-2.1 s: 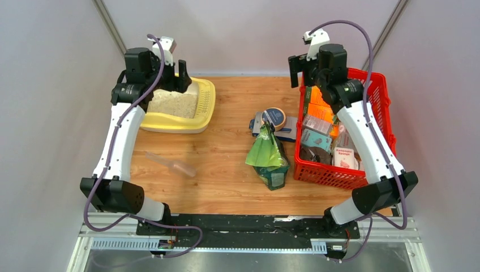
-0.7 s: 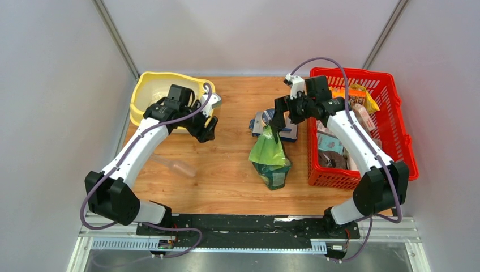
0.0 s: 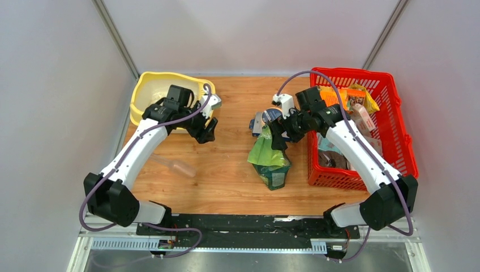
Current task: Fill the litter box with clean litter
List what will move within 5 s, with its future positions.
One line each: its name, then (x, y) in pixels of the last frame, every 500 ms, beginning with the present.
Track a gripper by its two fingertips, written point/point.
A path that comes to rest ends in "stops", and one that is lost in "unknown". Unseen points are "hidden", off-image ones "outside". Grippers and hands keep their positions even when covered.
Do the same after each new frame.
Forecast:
green litter bag: (270, 157) (270, 157) (270, 157) (270, 158) (264, 159) (248, 153) (237, 147) stops
black bag clip: (275, 135) (275, 135) hidden hidden hidden hidden (248, 126) (248, 129) (247, 133) (249, 131) (256, 123)
robot's left gripper: (206, 129)/(214, 139) (224, 124)/(233, 138) (266, 131)/(278, 143) (272, 140)/(285, 149) (273, 149)/(273, 149) (238, 134)/(238, 134) (235, 130)/(236, 135) (227, 132)/(228, 136) (228, 139)/(228, 139) (227, 139)/(227, 139) (228, 134)/(228, 134)
robot's right gripper: (272, 148)/(286, 136) (273, 131)/(289, 120) (297, 95)/(321, 91) (307, 91)/(331, 90) (306, 91)/(328, 92) (297, 90)/(317, 87) (272, 123)/(278, 104) (259, 137)/(258, 114) (253, 134)/(251, 116) (252, 130)/(251, 126) (256, 121)/(256, 120)

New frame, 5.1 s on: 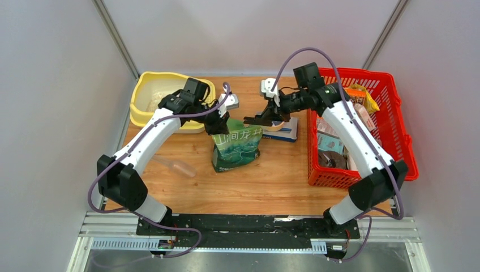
black bag clip: (257, 121) (268, 170) (270, 180) (271, 188) stops
robot's left gripper: (228, 131)/(228, 132) (227, 113)/(230, 119) (215, 108)/(220, 115) (208, 108)/(215, 115) (209, 110)/(218, 113) (224, 115)/(224, 115) (218, 119)/(218, 119) (221, 82)/(227, 94) (228, 107)/(231, 117) (235, 119)/(235, 119) (228, 126)/(228, 126)
robot's right gripper: (261, 119)/(261, 118) (269, 165)/(269, 165) (272, 184)/(272, 183) (273, 182)/(272, 174) (269, 147)/(273, 131) (262, 120)/(272, 105) (253, 108)/(268, 99) (252, 112)/(266, 102) (262, 105)/(277, 96) (259, 110)/(274, 102) (250, 122)/(264, 111)

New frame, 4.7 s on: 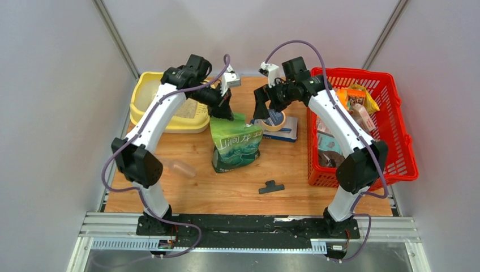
green litter bag: (236, 144) (235, 145) (235, 145) (235, 145) (235, 145) (235, 145) (235, 145) (229, 142) (227, 139) (227, 136) (228, 128)
robot's left gripper: (234, 119)/(234, 119) (230, 124)/(230, 124) (231, 123)/(231, 123) (232, 123)/(232, 123) (231, 123)/(231, 123) (231, 121)/(231, 121) (230, 121)/(230, 121) (221, 116)/(221, 116) (220, 112)/(220, 112) (219, 108)/(219, 108) (223, 101)/(223, 101)
robot's right gripper: (254, 117)/(269, 108) (248, 124)/(263, 112) (246, 128)/(261, 116) (247, 131)/(263, 119) (266, 121)/(282, 104) (251, 128)/(265, 112) (255, 128)/(261, 122) (250, 119)/(250, 119) (243, 118)/(243, 118) (245, 115)/(245, 115) (246, 112)/(246, 112)

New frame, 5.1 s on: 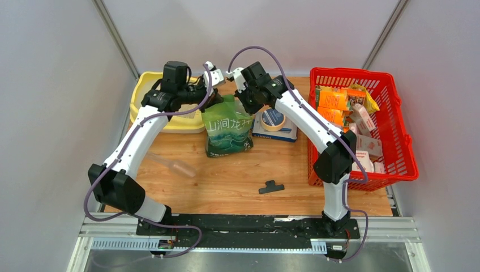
clear plastic scoop: (173, 165) (173, 165) (173, 165) (173, 165) (173, 165) (173, 165) (173, 165) (176, 161) (192, 147) (216, 128) (232, 97)
robot's left gripper: (223, 100)/(223, 100) (224, 85)/(227, 93) (193, 120)/(200, 136) (169, 149)/(169, 161) (179, 162)/(175, 176) (186, 163)/(180, 175) (186, 164)/(181, 174) (186, 165)/(181, 174) (196, 150)/(193, 161) (215, 113)/(217, 124) (227, 71)/(231, 78)
robot's right gripper: (247, 111)/(247, 111) (242, 109)/(250, 103) (255, 100)/(271, 86) (263, 106)/(279, 94) (262, 111)/(279, 98) (263, 111)/(279, 98) (263, 111)/(279, 97) (263, 112)/(279, 97) (264, 111)/(281, 96) (266, 106)/(280, 91) (250, 115)/(254, 97)

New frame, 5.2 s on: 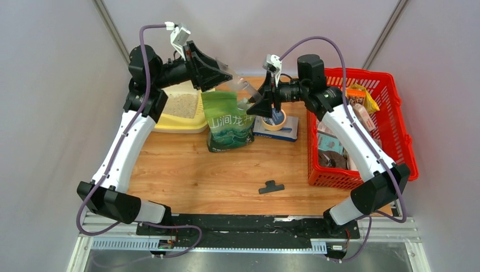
clear plastic scoop: (239, 83) (240, 94) (238, 121) (235, 125) (232, 121) (236, 114) (247, 107) (247, 104) (250, 101) (256, 91) (262, 80)
robot's left gripper: (228, 67)/(231, 75) (203, 77)/(209, 88) (221, 85)/(227, 101) (227, 97)/(232, 111) (235, 106)/(236, 112) (241, 109)/(241, 109) (243, 105)/(243, 105) (250, 97)/(250, 97) (252, 95)/(252, 95) (243, 84)/(249, 96) (222, 91)/(228, 103)
robot's right gripper: (247, 111)/(249, 101) (265, 112)/(266, 106) (266, 116)/(265, 109) (267, 112)/(265, 105) (261, 105)/(260, 99) (268, 100)/(274, 76) (270, 84)/(277, 83) (265, 84)/(269, 84) (264, 84)/(266, 85) (271, 71)/(273, 70) (267, 71)/(270, 70)

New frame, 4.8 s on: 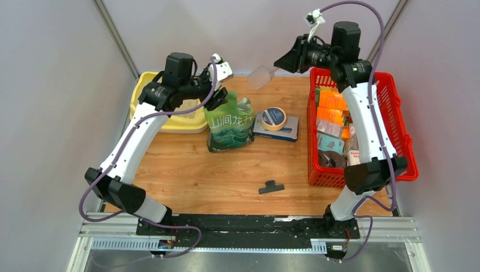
green litter bag: (230, 123) (230, 123) (230, 125) (230, 125) (230, 125) (231, 126) (232, 127) (231, 127) (233, 128) (235, 131) (235, 133)
clear plastic scoop: (265, 75) (258, 88) (253, 94) (253, 93) (255, 98) (254, 103) (253, 107) (249, 109) (251, 112) (253, 111) hidden
robot's left gripper: (222, 88)/(228, 101) (223, 96)/(226, 105) (224, 102)/(224, 102) (224, 103)/(224, 103) (223, 103)/(223, 103) (229, 108)/(229, 108) (228, 108)/(228, 108) (223, 107)/(223, 107) (227, 109)/(227, 109) (233, 111)/(233, 111) (232, 113)/(232, 113)
robot's right gripper: (275, 63)/(278, 62) (264, 76)/(267, 74) (257, 83)/(260, 81) (258, 81)/(261, 78) (257, 87)/(261, 84) (256, 94)/(260, 91) (252, 96)/(256, 94) (248, 103)/(252, 101) (249, 106)/(253, 104) (248, 108)/(253, 106) (245, 119)/(249, 117)

